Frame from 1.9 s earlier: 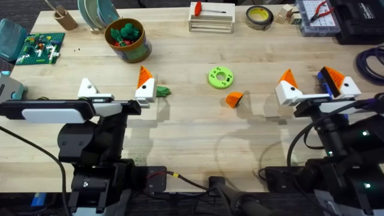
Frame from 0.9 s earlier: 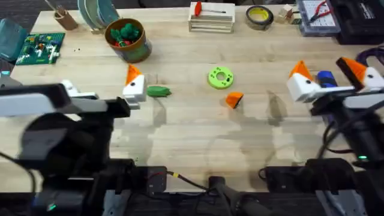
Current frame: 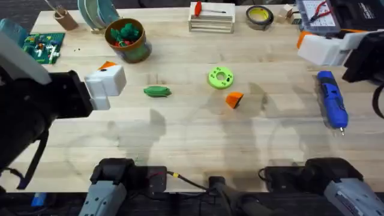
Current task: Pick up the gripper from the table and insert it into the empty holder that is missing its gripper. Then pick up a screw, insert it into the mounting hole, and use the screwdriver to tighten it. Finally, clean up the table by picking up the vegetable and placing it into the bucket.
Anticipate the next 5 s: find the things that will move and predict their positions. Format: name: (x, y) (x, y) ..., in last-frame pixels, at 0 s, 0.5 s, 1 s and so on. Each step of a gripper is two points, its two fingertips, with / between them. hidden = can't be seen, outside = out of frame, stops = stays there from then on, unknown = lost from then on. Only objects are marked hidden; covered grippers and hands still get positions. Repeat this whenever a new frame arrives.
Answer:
left gripper: (70, 73)/(107, 61) (88, 78)/(126, 71) (124, 84)/(160, 93) (130, 84)/(165, 94) (136, 84)/(170, 96) (119, 69)/(163, 81) (116, 55)/(177, 78) (118, 54)/(180, 76) (111, 46)/(177, 67) (104, 38)/(175, 59) (78, 37)/(162, 57)

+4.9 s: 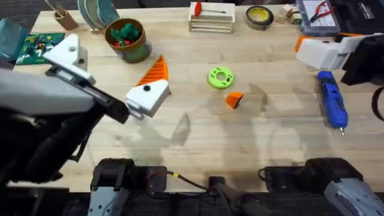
left gripper: (77, 34)/(161, 55) (81, 49)/(162, 64) (92, 51)/(168, 67) (103, 54)/(174, 70) (114, 60)/(178, 77) (133, 71)/(186, 91) (133, 71)/(186, 91) (133, 71)/(187, 91) (140, 73)/(191, 98) (146, 75)/(195, 104) (152, 77)/(199, 111)

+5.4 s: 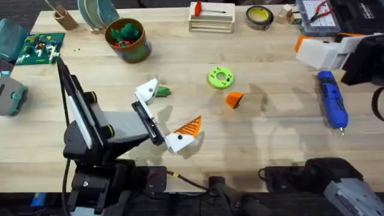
orange gripper finger: (234, 100) (234, 100) (234, 100) (234, 100) (234, 100) hidden hidden (234, 101) (224, 84) (212, 74) (194, 93)
left gripper: (157, 79)/(201, 116) (158, 80)/(202, 118) (166, 86)/(205, 127) (169, 89)/(205, 132) (172, 91)/(206, 138) stops
right gripper: (298, 40)/(337, 34) (280, 53)/(317, 47) (238, 83)/(265, 72) (232, 95)/(256, 83) (227, 106)/(248, 93) (228, 108)/(247, 95) (229, 106)/(243, 97) (231, 104)/(238, 99) (221, 84)/(228, 83) (210, 71)/(217, 73) (196, 88)/(201, 91)

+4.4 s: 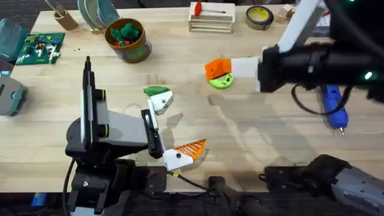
orange gripper finger: (215, 70) (197, 89) (179, 108) (183, 112) (183, 105) (182, 103) (178, 101) (173, 103) (170, 102) (168, 100) (166, 98)
left gripper: (172, 92)/(206, 139) (172, 92)/(206, 139) (172, 92)/(206, 139) (172, 92)/(206, 139) (172, 92)/(206, 138) (171, 91)/(206, 137) (168, 89)/(205, 133) (169, 90)/(205, 134) (173, 91)/(205, 133) (177, 91)/(204, 130) (179, 90)/(202, 126)
right gripper: (213, 68)/(220, 70) (199, 84)/(204, 88) (185, 101)/(189, 106) (189, 106)/(192, 110) (190, 100)/(193, 106) (188, 99)/(190, 106) (183, 99)/(185, 106) (178, 100)/(181, 108) (174, 98)/(177, 105) (170, 95)/(174, 102) (166, 91)/(170, 99)

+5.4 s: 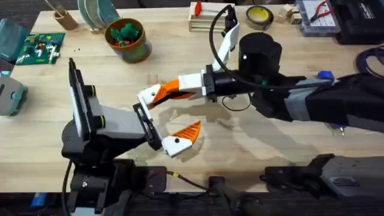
orange gripper finger: (164, 95) (172, 103) stops
left gripper: (179, 87)/(200, 121) (191, 101)/(205, 136) stops
right gripper: (163, 88)/(167, 96) (169, 95)/(177, 106) (183, 73)/(191, 88) (202, 33)/(216, 49) (222, 53)/(238, 56) (222, 75)/(238, 68) (217, 87)/(232, 72) (215, 90)/(229, 73) (217, 91)/(231, 75) (218, 83)/(230, 73) (217, 84)/(227, 76)

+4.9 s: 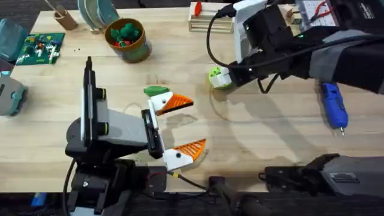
right gripper: (217, 84)/(227, 76) (217, 84)/(225, 77) (217, 83)/(224, 78) (217, 83)/(223, 78) (216, 86)/(221, 81) (216, 87)/(220, 83) (217, 87)/(219, 84) (217, 86)/(219, 84) (217, 84)/(219, 83) (218, 79)/(220, 77) (220, 70)/(222, 68)

